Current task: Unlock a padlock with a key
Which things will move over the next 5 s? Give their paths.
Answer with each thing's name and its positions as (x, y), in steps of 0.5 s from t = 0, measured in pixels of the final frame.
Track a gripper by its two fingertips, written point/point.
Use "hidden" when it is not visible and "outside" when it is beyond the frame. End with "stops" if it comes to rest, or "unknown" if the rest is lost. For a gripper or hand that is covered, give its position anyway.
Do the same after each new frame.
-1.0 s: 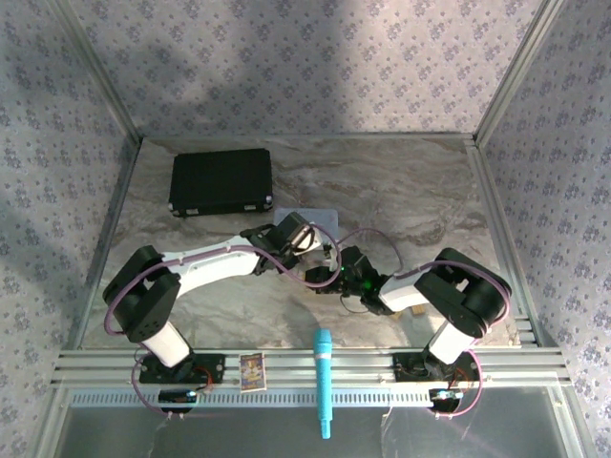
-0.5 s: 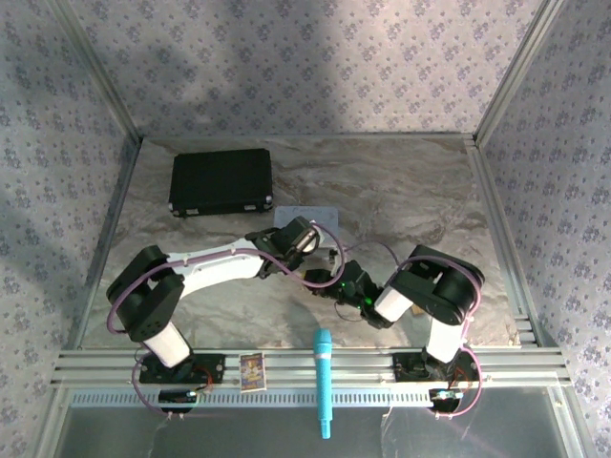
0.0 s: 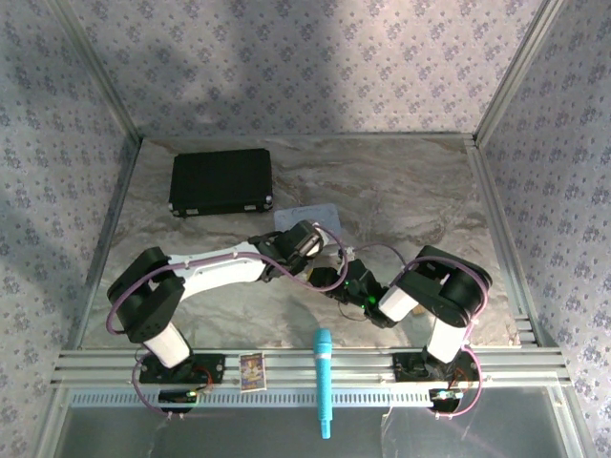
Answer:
small brass padlock: (309, 273) (316, 269) (318, 267) (321, 265) (323, 262) (326, 260) (328, 256) stops
left gripper: (275, 238)/(314, 261) (278, 239)/(319, 261) (280, 239)/(321, 260) (282, 239)/(324, 259) stops
right gripper: (314, 270)/(311, 278) (321, 267)/(317, 274) (323, 265)/(319, 272) (325, 263)/(320, 270) (325, 260)/(320, 267) (327, 257)/(323, 263) (335, 252)/(331, 260) (337, 250)/(334, 258) stops

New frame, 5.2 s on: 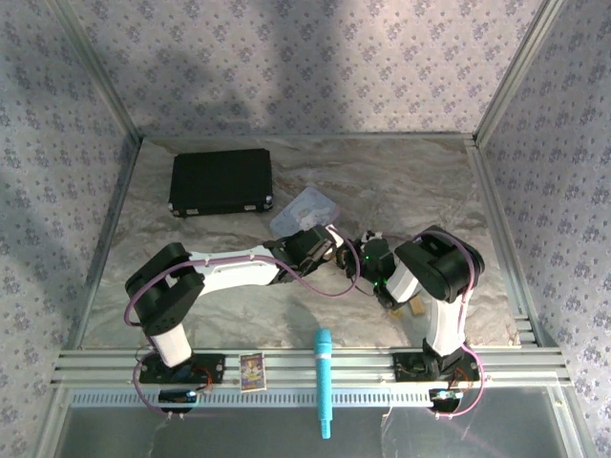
pale blue and pink tin box: (308, 220) (308, 220) (307, 220) (299, 221) (286, 226) stops
small brass padlock: (332, 255) (333, 255) (334, 255) (339, 258) (351, 265) (357, 272) stops
left gripper: (283, 238)/(327, 256) (283, 238)/(327, 256) (283, 238)/(327, 256) (283, 234)/(325, 256) (266, 232)/(311, 258) (246, 230)/(295, 252) (198, 227)/(250, 233) (175, 229)/(226, 227) (159, 233)/(208, 227) (153, 226)/(202, 218) (161, 224)/(208, 219)
right gripper: (339, 249)/(338, 258) (339, 249)/(338, 258) (340, 248)/(339, 258) (345, 249)/(345, 259) (352, 252)/(353, 265) (359, 257)/(362, 271) (371, 237)/(406, 244) (388, 231)/(433, 237) (405, 229)/(455, 236) (412, 227)/(465, 232) (406, 227)/(455, 230)

